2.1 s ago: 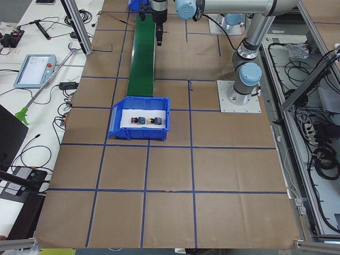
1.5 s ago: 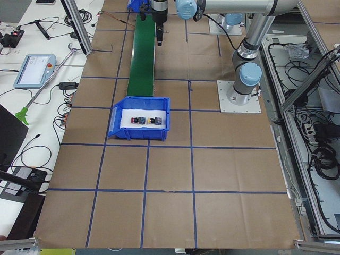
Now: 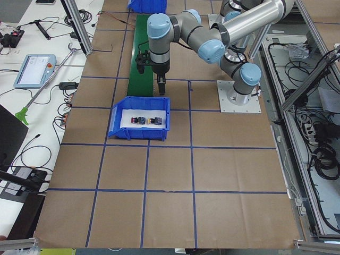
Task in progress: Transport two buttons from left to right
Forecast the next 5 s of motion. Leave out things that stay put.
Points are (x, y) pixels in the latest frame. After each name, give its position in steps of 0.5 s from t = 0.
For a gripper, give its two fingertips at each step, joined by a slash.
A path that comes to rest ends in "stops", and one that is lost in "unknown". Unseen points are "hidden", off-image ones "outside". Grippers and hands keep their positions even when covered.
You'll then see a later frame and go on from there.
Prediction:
yellow push button: (155, 121) (155, 121) (155, 121) (155, 121) (155, 121) (155, 121) (155, 121) (153, 118) (152, 115) (146, 101) (138, 82)
robot's left gripper: (162, 94)/(161, 80) (161, 101)/(160, 87) (157, 110)/(157, 96) (155, 118)/(155, 105) (153, 123)/(153, 110) (153, 126)/(154, 113) (154, 126)/(154, 114) (155, 123)/(155, 117) (152, 119)/(152, 113) (144, 110)/(145, 104) (137, 84)/(138, 79)

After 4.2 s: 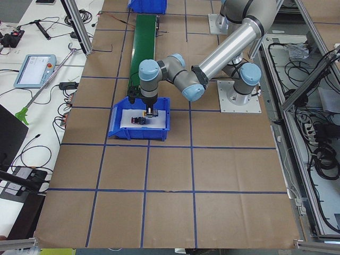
yellow push button: (151, 114) (143, 94) (138, 76) (139, 65) (139, 71) (139, 74) (140, 74) (140, 72) (140, 70) (140, 67) (141, 64)
robot's left gripper: (150, 116)/(150, 110) (141, 102)/(142, 96) (137, 76)/(138, 71) (139, 68)/(139, 63) (139, 73)/(140, 69) (139, 77)/(140, 73) (138, 76)/(139, 68) (138, 60)/(140, 49) (139, 58)/(141, 47) (139, 87)/(141, 74) (138, 103)/(140, 89)

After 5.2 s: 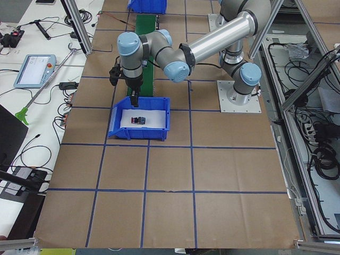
yellow push button: (141, 63) (141, 61) (141, 59) (141, 56) (141, 54) (141, 52) (142, 50) (142, 48) hidden hidden hidden
red push button: (138, 121) (138, 121) (138, 121) (138, 121) (138, 121) (138, 121) (137, 118) (136, 113) (135, 99) (133, 86) (134, 81)
robot's left gripper: (136, 106)/(138, 92) (133, 114)/(135, 100) (135, 120)/(136, 107) (137, 125)/(139, 111) (138, 126)/(139, 113) (138, 126)/(139, 115) (138, 123)/(139, 118) (136, 116)/(137, 110) (135, 103)/(136, 96) (132, 90)/(133, 84) (135, 77)/(135, 72)

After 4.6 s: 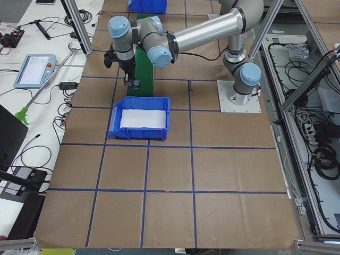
yellow push button: hidden hidden hidden hidden hidden (143, 32) (143, 31) hidden hidden (144, 25) (143, 22)
red push button: (132, 83) (135, 80) (137, 77) (138, 82) (138, 85) (139, 86) (139, 85) (139, 82) (140, 79) (140, 77) (140, 74)
robot's left gripper: (132, 87)/(133, 81) (136, 76)/(136, 71) (138, 77)/(138, 72) (138, 85)/(139, 80) (139, 89)/(140, 84) (139, 88)/(140, 84) (139, 88)/(140, 81) (137, 85)/(138, 74) (142, 74)/(142, 63) (154, 53)/(154, 43) (161, 47)/(160, 37)
robot's right gripper: outside outside outside outside outside (154, 8)/(154, 2) (145, 17)/(146, 11) (141, 22)/(142, 16) (142, 28)/(143, 22) stops

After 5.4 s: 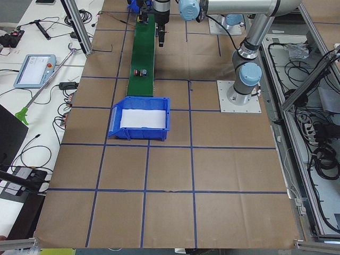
red push button: (140, 73) (140, 70) (141, 68) (141, 65) (141, 62) (141, 60) (142, 58) (142, 56) (142, 53) (142, 51) (143, 49)
robot's right gripper: (141, 15)/(141, 12) outside outside outside (155, 1)/outside (156, 5)/(156, 2) (156, 4)/(156, 1) (155, 0)/outside outside outside outside

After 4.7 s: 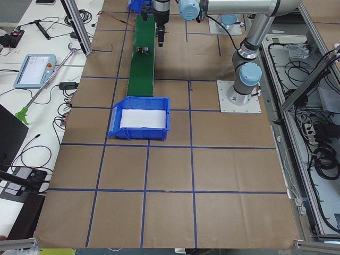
red push button: (142, 50) (143, 48) (143, 46) (143, 43) (143, 41) (143, 40) (143, 38) (143, 35) (143, 34) (144, 32) (144, 29)
robot's right gripper: outside (144, 3)/outside (145, 7)/(146, 2) (144, 6)/outside (144, 5)/outside (144, 6)/outside (145, 10)/(148, 4) (144, 18)/(146, 12) (143, 25)/(145, 19) (141, 28)/(144, 22) (143, 30)/(145, 24)

